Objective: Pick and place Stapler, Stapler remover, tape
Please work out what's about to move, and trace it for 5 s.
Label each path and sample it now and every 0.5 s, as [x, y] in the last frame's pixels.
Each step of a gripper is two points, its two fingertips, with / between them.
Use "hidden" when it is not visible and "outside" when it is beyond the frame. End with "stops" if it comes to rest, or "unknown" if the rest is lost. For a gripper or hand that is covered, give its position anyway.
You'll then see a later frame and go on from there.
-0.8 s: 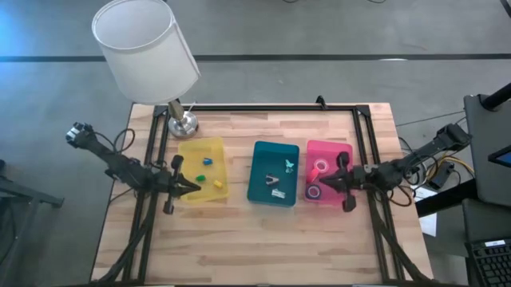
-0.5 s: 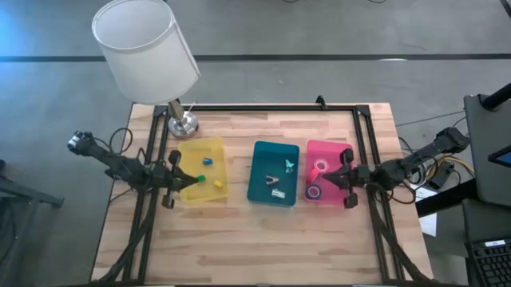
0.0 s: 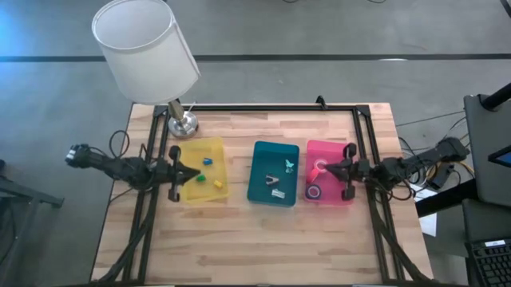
robot's right gripper: [324, 167]/[324, 167] [321, 158]/[321, 158] [325, 155]/[325, 155] [323, 167]/[323, 167] stops

